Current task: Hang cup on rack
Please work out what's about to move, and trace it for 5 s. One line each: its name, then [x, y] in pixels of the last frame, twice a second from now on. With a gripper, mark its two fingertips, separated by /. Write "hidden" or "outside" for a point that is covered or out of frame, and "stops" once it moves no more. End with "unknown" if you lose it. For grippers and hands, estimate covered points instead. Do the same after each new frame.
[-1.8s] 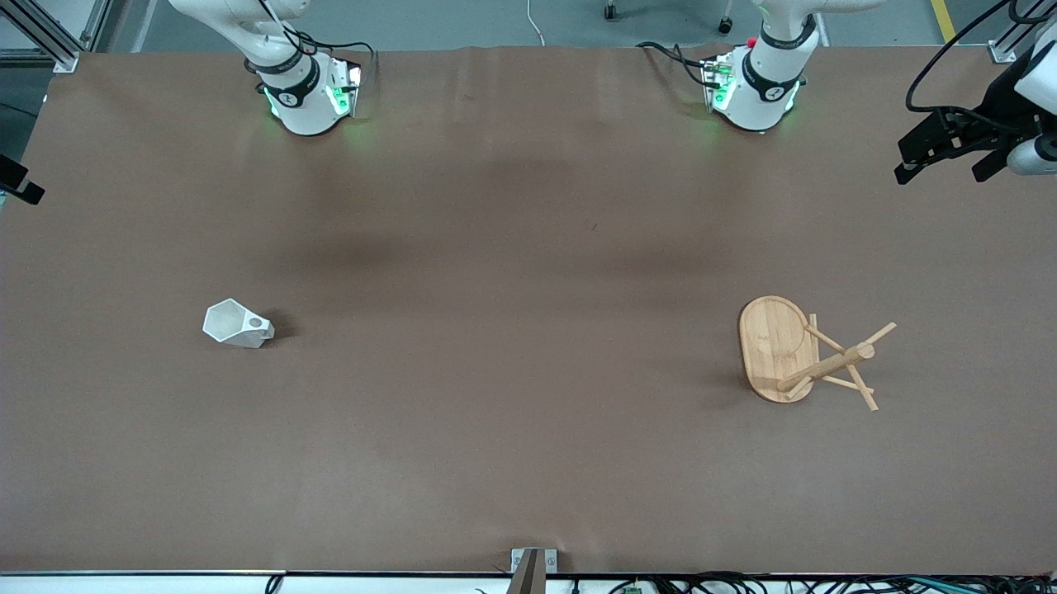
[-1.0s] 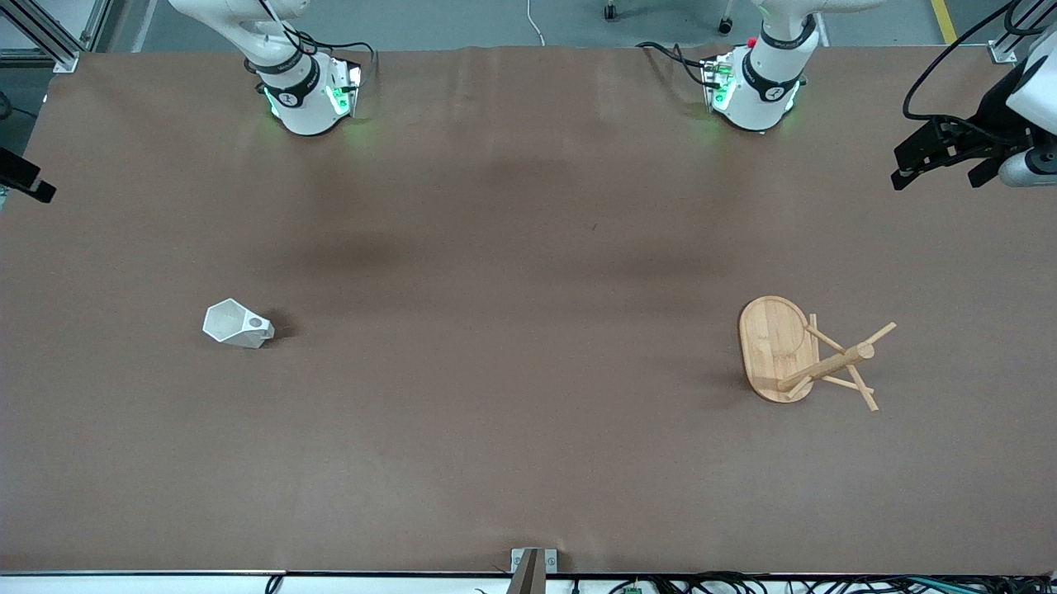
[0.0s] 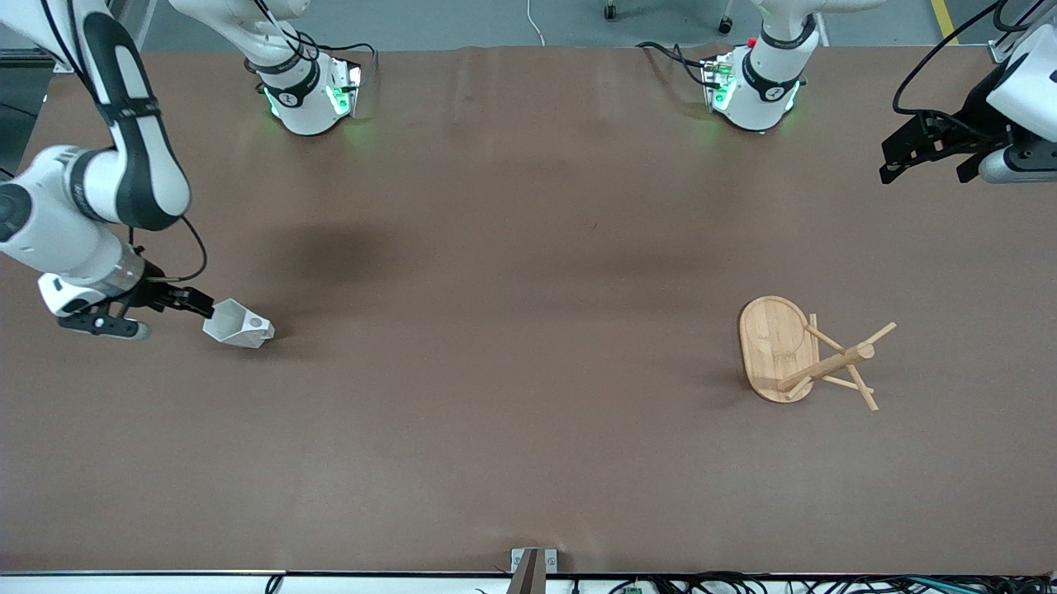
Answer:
white faceted cup: [236, 323] [236, 323] [235, 323] [230, 318] [227, 311] [283, 292] [395, 255] [453, 227] [481, 209] stops
robot's left gripper: [885, 178]/[956, 177] [874, 187]/[943, 187] [855, 189]/[926, 192] [826, 215]/[894, 219] [819, 206]/[888, 213] [767, 197]/[836, 213] [605, 138]/[663, 173] [528, 148]/[571, 198] [509, 167]/[538, 221] [501, 159]/[522, 216] [499, 171]/[518, 227]
robot's right gripper: [161, 306]/[206, 313] [184, 317]/[226, 322] [199, 320]/[226, 323] [216, 321]/[218, 321] [191, 313]/[193, 313] [264, 297]/[266, 296] [388, 258]/[389, 257] [451, 225]/[451, 225] [480, 206]/[480, 206] stops

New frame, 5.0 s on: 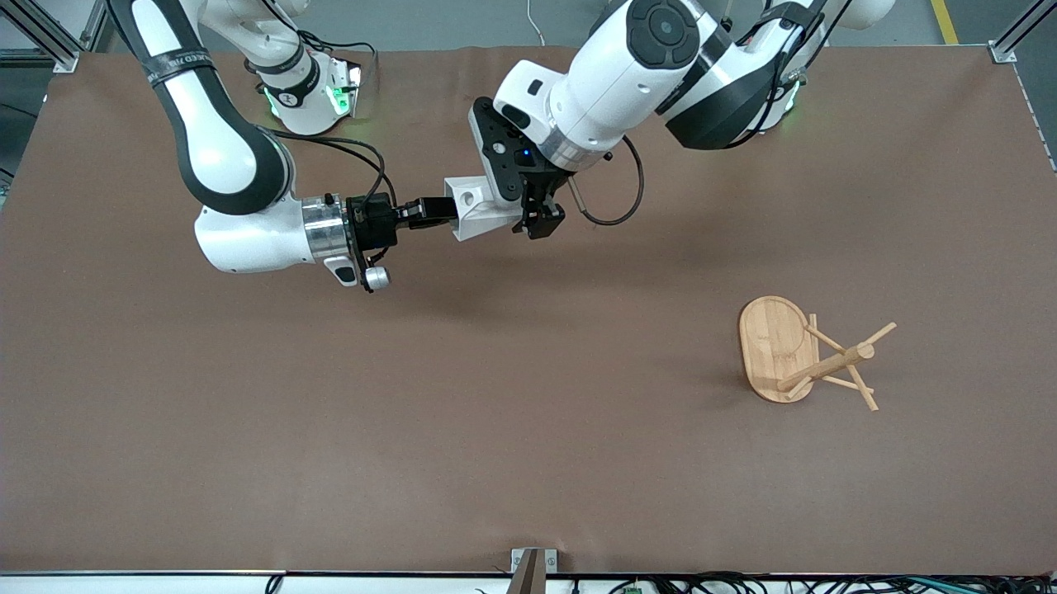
white faceted cup: [486, 206] [487, 207] [489, 208] [503, 217] [545, 250] [608, 287] [675, 321] [706, 316] [732, 308] [747, 309] [770, 320]
robot's left gripper: [499, 171]/[518, 227] [500, 182]/[513, 224] [501, 183]/[514, 225] [516, 191]/[529, 232] [556, 218]/[573, 258] [608, 252]/[638, 287] [659, 282]/[700, 302] [681, 277]/[723, 290] [714, 276]/[754, 289] [733, 279]/[771, 294] [760, 288]/[798, 304]
robot's right gripper: [482, 205]/[483, 204] [485, 206]/[485, 205] [484, 206]/[486, 205] [450, 225]/[457, 218] [304, 272]/[333, 265] [145, 286]/[196, 283] [37, 239]/[100, 245] [18, 196]/[82, 207] outside/[62, 207] stops

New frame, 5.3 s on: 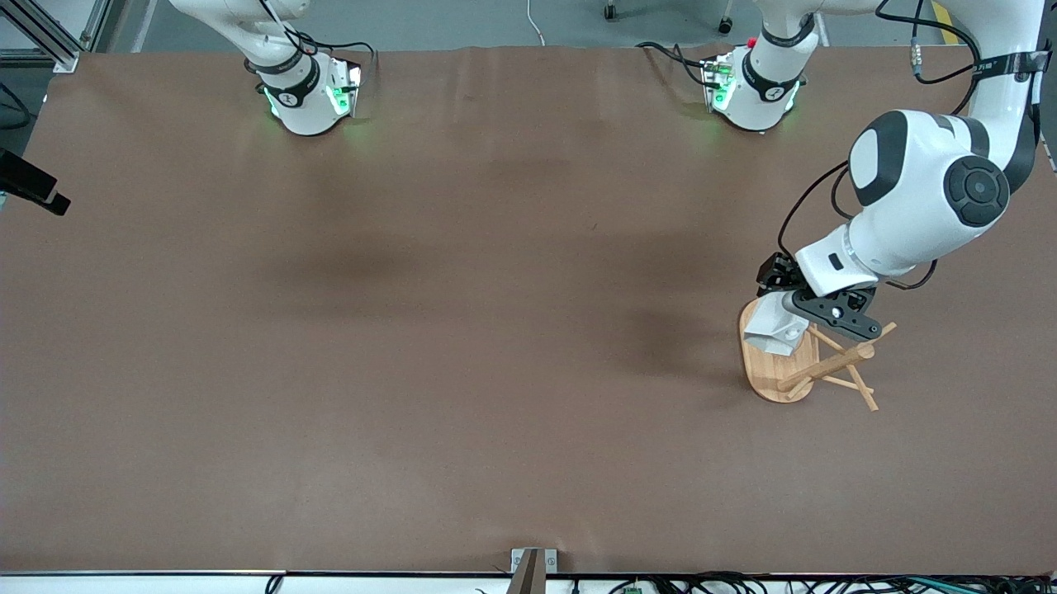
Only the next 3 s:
white faceted cup: [776, 325] [790, 331] [801, 342] [809, 364] stops
robot's left gripper: [763, 293]/[800, 310] [773, 300]/[811, 316] [784, 308]/[824, 323] [795, 303]/[848, 314] [854, 248]/[920, 259] [876, 208]/[947, 218] [863, 188]/[935, 194]

